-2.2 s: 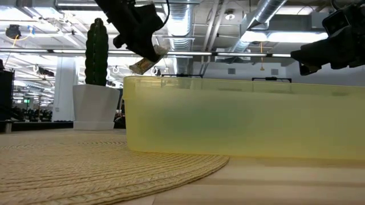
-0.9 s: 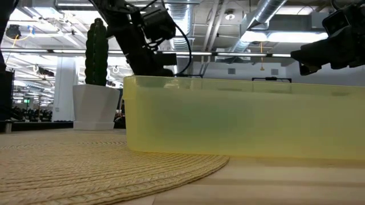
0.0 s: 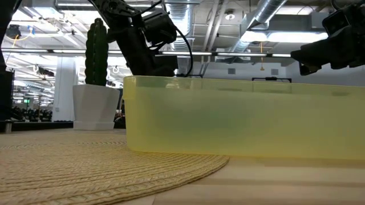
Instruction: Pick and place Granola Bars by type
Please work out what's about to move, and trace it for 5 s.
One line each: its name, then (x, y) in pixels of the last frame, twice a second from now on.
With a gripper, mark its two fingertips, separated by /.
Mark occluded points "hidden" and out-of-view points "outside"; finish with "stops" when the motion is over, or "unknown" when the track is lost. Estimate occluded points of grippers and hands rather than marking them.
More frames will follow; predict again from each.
robot's left gripper: (164, 112)/(166, 113) (169, 109)/(172, 109) (171, 79)/(171, 79) (132, 85)/(129, 84) (106, 97)/(102, 97) (100, 91)/(96, 91) (99, 65)/(94, 64) (95, 47)/(90, 44) stops

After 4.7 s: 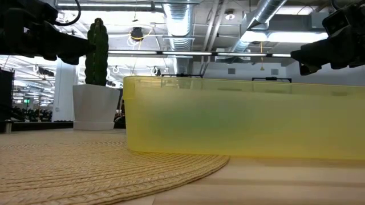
robot's right gripper: (300, 50)/(291, 55) (299, 43)/(291, 52) (291, 40)/(286, 51) (281, 51)/(278, 58) (302, 89)/(297, 91) (314, 101)/(305, 100) (320, 117)/(303, 113) (330, 128)/(310, 125) (328, 138)/(313, 134) (320, 136)/(316, 134) (300, 112)/(298, 112)

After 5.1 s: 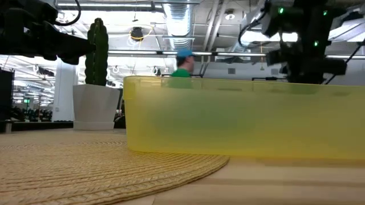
teal-wrapped granola bar: hidden (272, 63) (248, 47) (226, 43) (207, 49) (195, 55) (202, 70) hidden hidden hidden hidden
robot's right gripper: (296, 106)/(294, 105) (269, 63)/(268, 64) (249, 41)/(249, 43) (212, 39)/(213, 40) (187, 37)/(187, 37) (195, 59)/(193, 56) (205, 69)/(202, 66) (204, 101)/(200, 99) (201, 113)/(198, 111) (203, 115)/(197, 110) (201, 104)/(195, 98)

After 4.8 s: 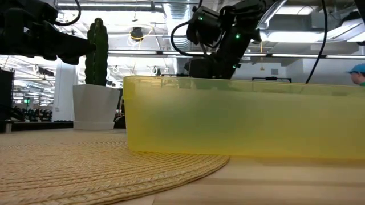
robot's right gripper: (204, 113)/(197, 107) (206, 87)/(200, 81) (227, 56)/(225, 55) (254, 57)/(259, 60) (265, 56)/(273, 59) (301, 58)/(310, 59) (331, 53)/(342, 53) (364, 64)/outside outside outside outside

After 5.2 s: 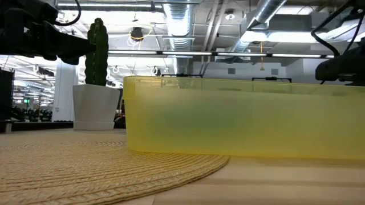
blue and purple granola bar: hidden hidden hidden (350, 97) (335, 69) (323, 53) (293, 40) (248, 20) (222, 20) (207, 33) (203, 45)
robot's right gripper: outside outside outside (359, 102)/(359, 102) (333, 67)/(333, 67) (325, 56)/(325, 57) (288, 46)/(288, 46) (241, 22)/(241, 22) (225, 28)/(225, 28) (206, 34)/(206, 34) (204, 42)/(204, 42)

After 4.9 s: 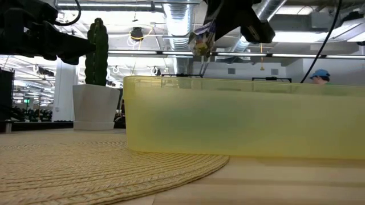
blue and purple granola bar: (202, 41) (205, 61) (196, 99) (189, 115) (186, 127) (185, 131) stops
robot's right gripper: (204, 42)/(204, 42) (204, 66)/(205, 66) (192, 90)/(192, 90) (189, 91)/(197, 96) (183, 77)/(192, 84) (228, 44)/(235, 49) (256, 30)/(261, 34) (294, 50)/(300, 51) (339, 85)/(347, 85) outside outside

